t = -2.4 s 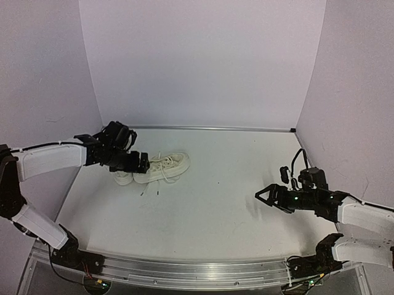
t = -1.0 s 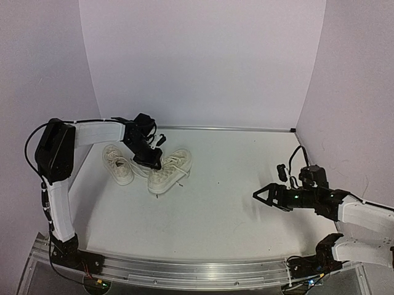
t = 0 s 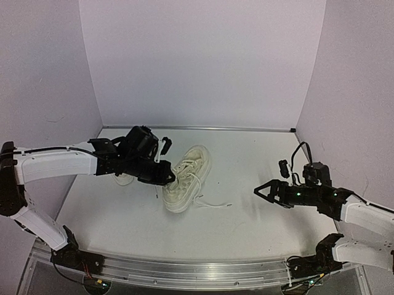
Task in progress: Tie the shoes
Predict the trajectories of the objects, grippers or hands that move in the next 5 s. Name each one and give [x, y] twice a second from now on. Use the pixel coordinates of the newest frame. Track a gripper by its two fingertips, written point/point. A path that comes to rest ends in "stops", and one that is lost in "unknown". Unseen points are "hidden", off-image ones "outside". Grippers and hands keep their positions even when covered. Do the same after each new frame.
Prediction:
white lace-up sneaker: [187, 179] [193, 178] [195, 175] [197, 170] [197, 165] [197, 177] [211, 206] [212, 212] [212, 212] [209, 212] [206, 213]
left gripper: [175, 179]/[175, 177] [181, 180]/[181, 178] [183, 177]/[183, 175] [185, 172]/[185, 170] [184, 168]/[184, 166] [186, 179]/[186, 177] [202, 208]/[202, 205] [184, 187]/[185, 181] [176, 203]/[176, 197] [178, 206]/[179, 200] [182, 205]/[183, 201]
right gripper: [254, 192]/[254, 189] [243, 201]/[243, 198] [224, 211]/[225, 207] [212, 210]/[217, 207] [214, 202]/[216, 201] [237, 187]/[238, 185] [250, 198]/[251, 197] [248, 204]/[248, 203] [240, 199]/[240, 197] [232, 196]/[232, 195] [224, 193]/[224, 192]

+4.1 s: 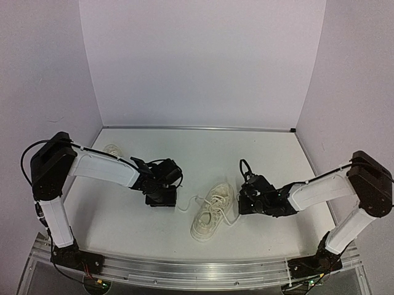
left gripper: [175, 206]/[175, 199] [179, 206]/[179, 200] [183, 205]/[183, 201] [183, 204]/[183, 202] [186, 202]/[187, 200] [188, 201]/[188, 200] [171, 187]/[171, 185] [162, 171]/[162, 170] [160, 177]/[160, 175] [163, 183]/[163, 182] [164, 176]/[164, 175]
right gripper: [239, 198]/[239, 197] [231, 196]/[231, 194] [223, 193]/[223, 192] [225, 196]/[225, 195] [226, 198]/[226, 197] [228, 199]/[228, 198] [233, 183]/[233, 182] [218, 170]/[218, 169] [181, 181]/[181, 178] [190, 176]/[190, 173] [193, 205]/[194, 202]

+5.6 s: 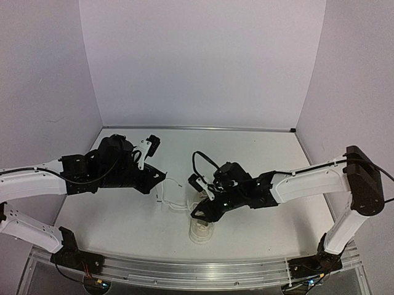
left gripper: [166, 176]/[166, 175] [167, 175]/[167, 173] [175, 176]/[175, 175] [188, 187]/[188, 186] [196, 192]/[196, 190] [198, 199]/[198, 198] [200, 203]/[200, 202] [202, 205]/[202, 204] [202, 206]/[202, 205] [201, 203]/[201, 202] [202, 190]/[202, 188]
right gripper: [191, 216]/[192, 213] [195, 211]/[196, 209] [198, 199]/[198, 198] [199, 200]/[199, 199] [201, 202]/[201, 200] [203, 201]/[203, 200] [205, 200]/[205, 198] [211, 200]/[211, 197] [212, 202]/[213, 200] stops

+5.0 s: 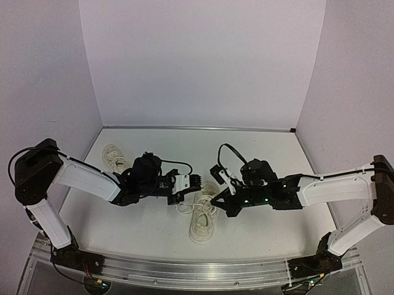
left gripper: [202, 189]/[202, 187] [204, 205]/[204, 204] [209, 203]/[209, 202] [211, 202]/[211, 201] [211, 203]/[211, 202] [211, 203]/[211, 202] [210, 202]/[210, 201] [210, 202]/[210, 201] [210, 204]/[210, 202] [209, 204]/[209, 203] [201, 200]/[201, 196]
right gripper: [211, 202]/[211, 201] [209, 198]/[209, 196] [209, 198]/[210, 195] [214, 198]/[214, 195] [215, 200]/[216, 196] [215, 200]/[215, 197] [216, 198]/[216, 195] [215, 201]/[215, 199] [213, 205]/[213, 203] stops

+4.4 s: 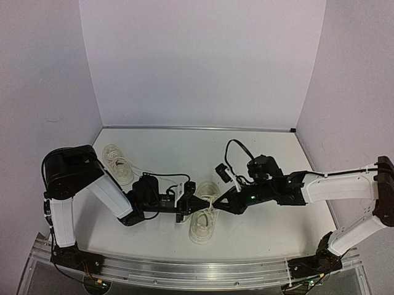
left gripper: [210, 205]/[210, 203] [202, 201]/[202, 197] [195, 197]/[194, 191] [188, 193]/[186, 185] [182, 211]/[182, 202] [187, 213]/[187, 205] [188, 204]/[187, 202] [171, 186]/[171, 185] [146, 180]/[146, 179] [133, 192]/[134, 188] [148, 202]/[151, 194]
right gripper: [212, 205]/[212, 203] [212, 204]/[212, 203] [212, 203]/[212, 202] [212, 202]/[212, 201] [212, 202]/[212, 200] [212, 201]/[212, 200] [218, 201]/[218, 200] [237, 201]/[237, 200] [268, 207]/[268, 206] [278, 220]/[277, 217] [256, 217]/[253, 210]

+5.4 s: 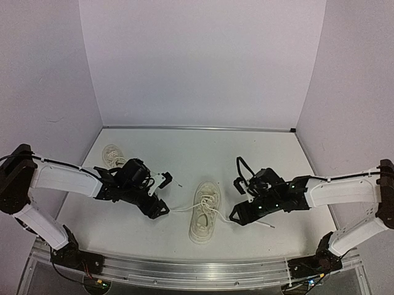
left gripper: [166, 213]/[169, 210] [181, 218]/[183, 214] [170, 205]/[170, 204] [164, 199]/[164, 198] [166, 208]/[166, 207] [172, 214]/[173, 211] [177, 212]/[178, 210] [186, 205]/[186, 203] [195, 195]/[195, 194] [198, 199]/[198, 197] [203, 199]/[203, 197]
right gripper: [230, 220]/[230, 216] [220, 223]/[221, 218] [231, 217]/[232, 215] [240, 207]/[240, 206] [239, 209]/[240, 207] [236, 210]/[235, 207] [234, 208]/[232, 204] [230, 203]/[229, 199] [220, 196]/[220, 193] [207, 194]/[208, 190] [202, 194]/[202, 190]

